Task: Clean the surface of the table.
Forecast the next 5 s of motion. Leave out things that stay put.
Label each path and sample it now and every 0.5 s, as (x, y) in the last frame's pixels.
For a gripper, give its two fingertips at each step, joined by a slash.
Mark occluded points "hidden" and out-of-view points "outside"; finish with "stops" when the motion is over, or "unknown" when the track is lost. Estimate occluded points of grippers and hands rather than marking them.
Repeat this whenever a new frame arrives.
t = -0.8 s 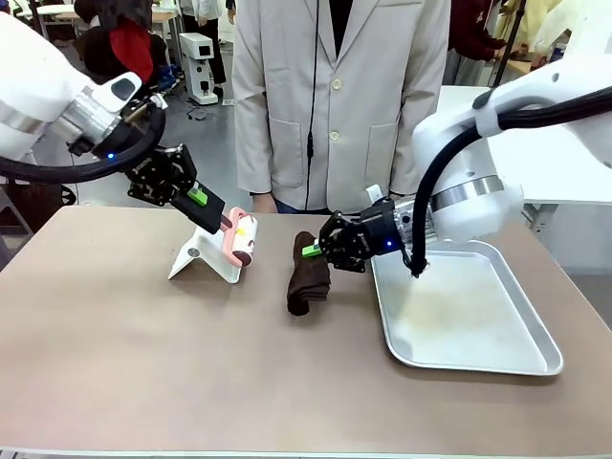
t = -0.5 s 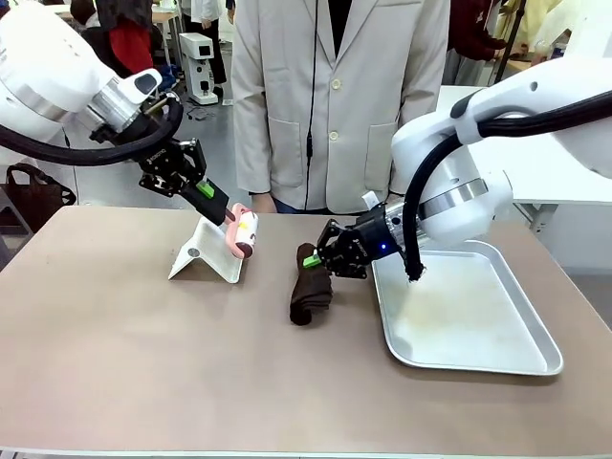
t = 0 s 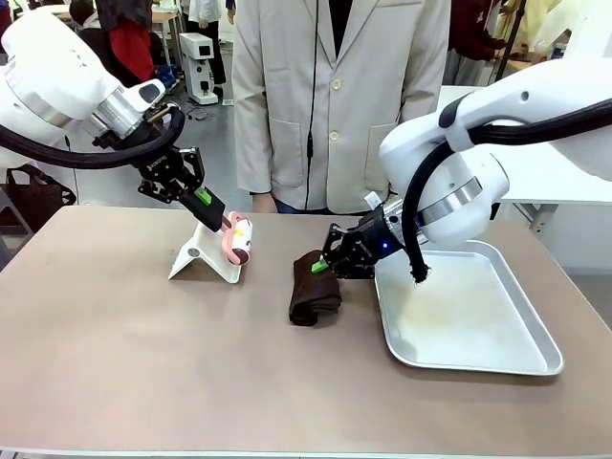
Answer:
pink lint roller with black handle: (220, 226) (218, 231) (216, 235) (217, 239) stops
robot's left gripper: (209, 204)/(201, 209) (207, 210)/(199, 214) (206, 213)/(198, 218) (207, 219)/(198, 223) (213, 210)/(180, 228) (209, 209)/(177, 225) (197, 199)/(161, 219) (166, 186)/(139, 217) (90, 204)/(84, 246) (44, 201)/(60, 241) (77, 189)/(90, 225)
robot's right gripper: (318, 275)/(314, 271) (328, 286)/(324, 282) (327, 283)/(322, 280) (325, 285)/(321, 282) (333, 291)/(315, 278) (336, 293)/(311, 274) (342, 291)/(309, 267) (351, 265)/(320, 236) (377, 260)/(371, 215) (453, 263)/(465, 218) (497, 252)/(512, 207)

